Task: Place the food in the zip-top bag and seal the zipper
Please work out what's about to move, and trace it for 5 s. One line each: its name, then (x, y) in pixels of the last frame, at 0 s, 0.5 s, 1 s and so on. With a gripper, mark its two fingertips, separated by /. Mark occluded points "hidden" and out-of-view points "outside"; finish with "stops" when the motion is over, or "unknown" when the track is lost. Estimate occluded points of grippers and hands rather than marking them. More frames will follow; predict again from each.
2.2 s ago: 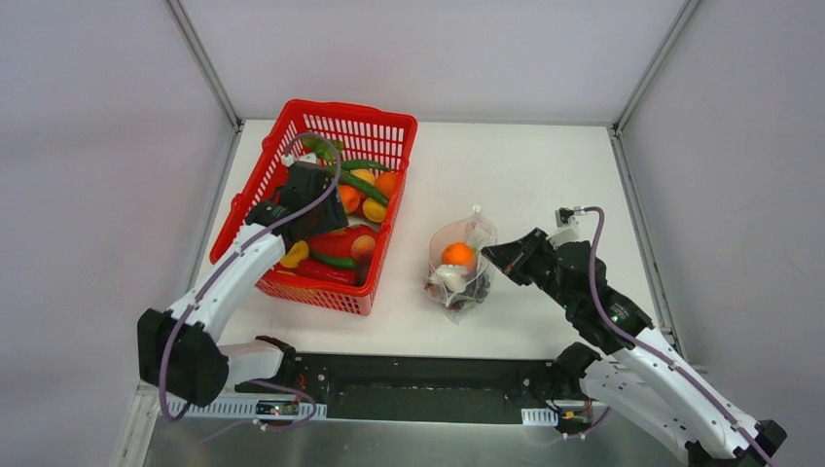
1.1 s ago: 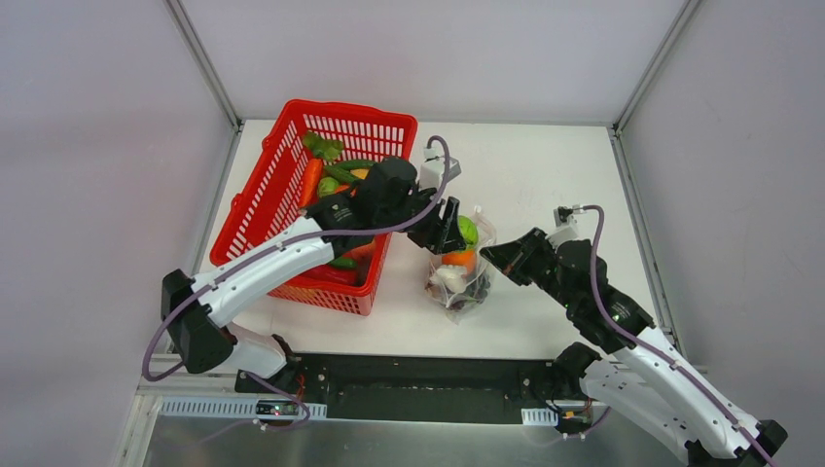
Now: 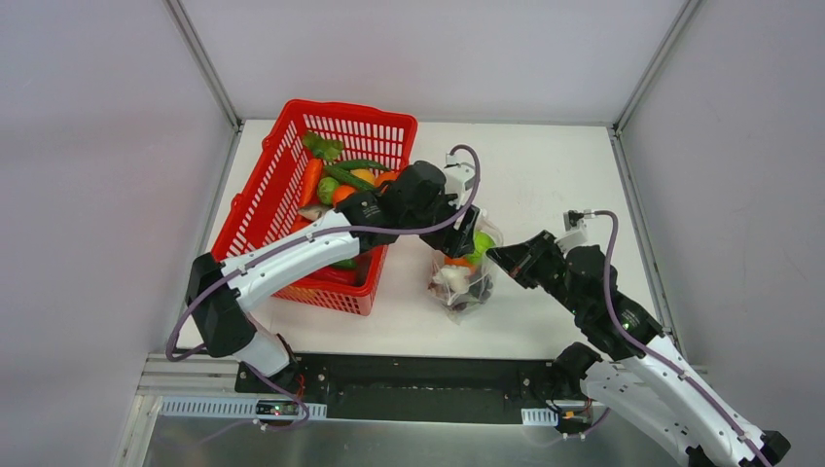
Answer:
light green toy fruit: (480, 245) (482, 245) (484, 244) (490, 245) (497, 248) (492, 255) stops
robot's left gripper: (454, 233)/(474, 248) (421, 223)/(445, 236) (434, 250)/(435, 251) (439, 245)/(440, 246) (445, 245)/(445, 245) (439, 237)/(453, 245) (386, 202)/(424, 218) (291, 217)/(334, 212) (273, 236)/(313, 229) (274, 241)/(305, 238) (288, 243)/(298, 242)

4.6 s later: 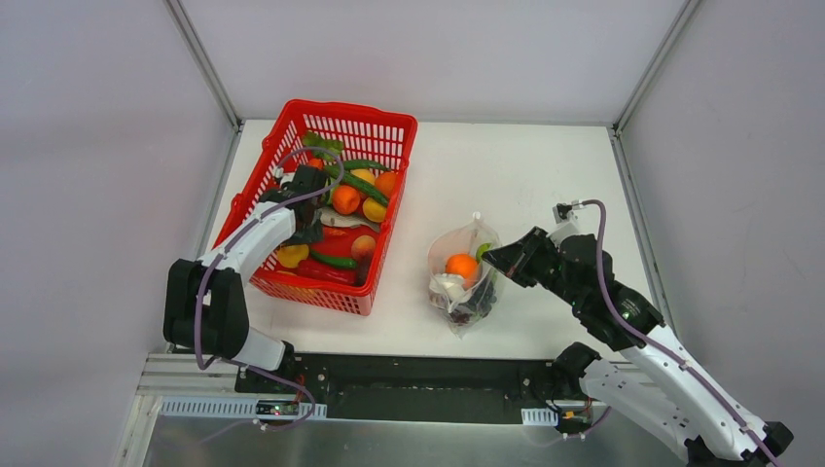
yellow toy pear: (294, 254) (294, 254) (301, 237) (327, 213) (363, 208) (401, 217) (442, 241) (467, 250) (476, 248) stops
robot's left gripper: (277, 244)/(303, 241) (291, 244)/(296, 243) (294, 235)/(302, 233) (309, 207)/(319, 206) (347, 200)/(356, 200) (394, 210)/(401, 214) (445, 236)/(452, 241) (458, 243)/(465, 247) (470, 240)/(478, 244) (459, 237)/(479, 248) (469, 243)/(479, 249)

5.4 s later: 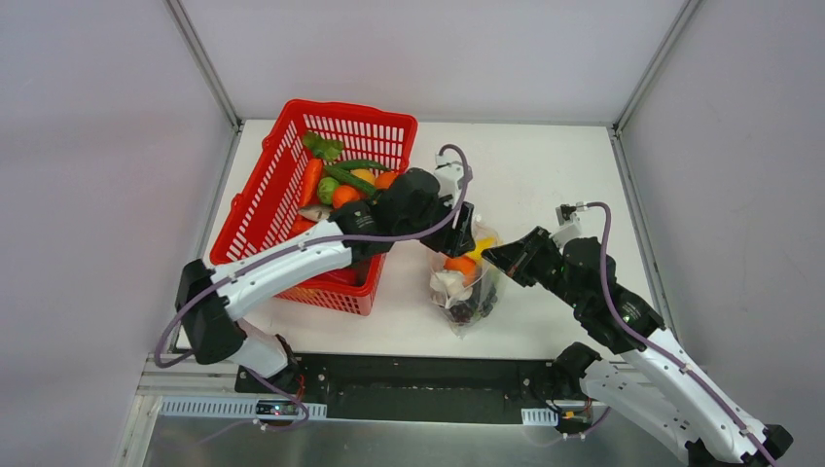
robot's left gripper: (457, 235)/(475, 246) (428, 254)/(446, 267) (434, 288)/(452, 304) (448, 286)/(458, 293) (451, 286)/(452, 286) (443, 283)/(443, 283) (433, 280)/(433, 281) (426, 273)/(427, 273) (424, 269)/(425, 269) stops
robot's right gripper: (484, 251)/(484, 251) (486, 248)/(486, 249) (488, 247)/(488, 247) (489, 247)/(489, 247) (490, 247)/(490, 247) (491, 247)/(492, 247) (493, 241)/(502, 245) (514, 230)/(531, 235) (518, 226)/(536, 232) (560, 189)/(573, 205) (534, 204)/(544, 207)

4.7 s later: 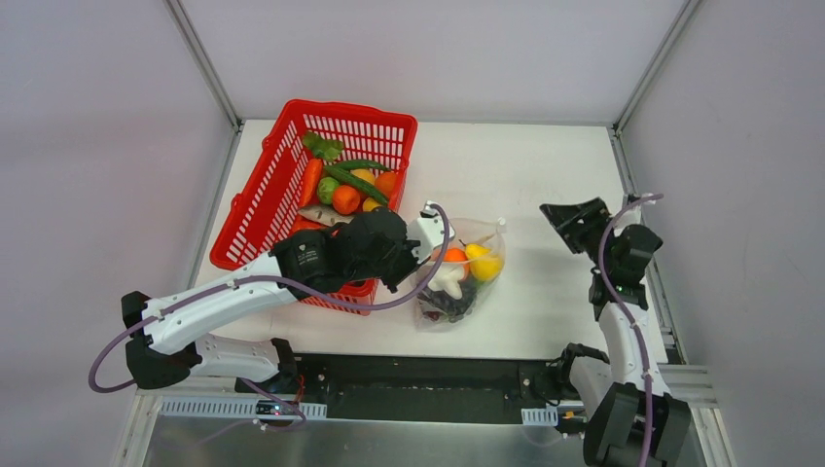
robot's left gripper: (419, 265)/(419, 265) (420, 264)/(420, 265) (415, 261)/(415, 261) (415, 262)/(415, 262) (415, 264)/(415, 265) (414, 267)/(415, 267) (414, 267)/(414, 267) (409, 268)/(409, 268) (398, 266)/(398, 266) (399, 251)/(399, 251) (400, 251)/(400, 252)
robot's right gripper: (543, 204)/(553, 217) (528, 210)/(536, 205) (502, 236)/(507, 225) (496, 241)/(497, 237) (495, 243)/(498, 233) (493, 244)/(496, 228) (492, 243)/(493, 234) (493, 234)/(493, 234) (509, 224)/(509, 224) (511, 227)/(511, 227) (505, 233)/(505, 233)

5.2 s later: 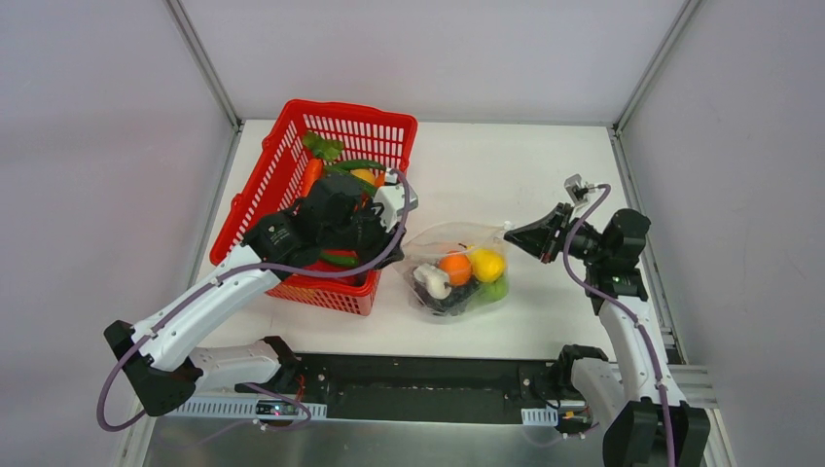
robot's left gripper: (397, 241)/(404, 254) (425, 195)/(444, 227) (498, 195)/(508, 226) (510, 203)/(518, 227) (511, 221)/(513, 227) (512, 226)/(512, 227) (511, 231)/(511, 232) (509, 232)/(510, 233) (508, 229)/(509, 230) (506, 239)/(506, 240) (505, 240)/(505, 241)
robot's right gripper: (505, 233)/(505, 233) (512, 226)/(512, 226) (508, 227)/(508, 227) (505, 230)/(505, 229) (503, 233)/(503, 233) (504, 232)/(504, 232) (502, 234)/(502, 234) (500, 234)/(500, 234) (494, 252)/(505, 230) stops

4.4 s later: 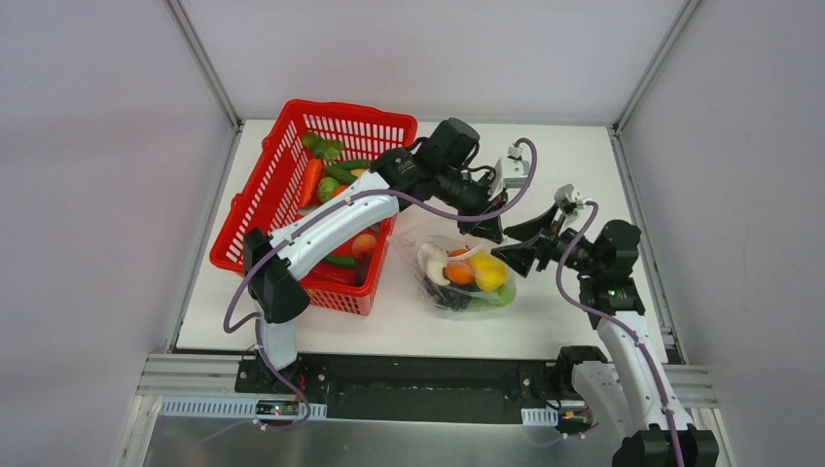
robot's right gripper: (492, 249)/(503, 230) (493, 247)/(504, 227) (492, 247)/(504, 227) (494, 244)/(501, 232) (490, 247)/(498, 232) (489, 250)/(497, 233) (487, 252)/(500, 227) (490, 243)/(490, 243) stops

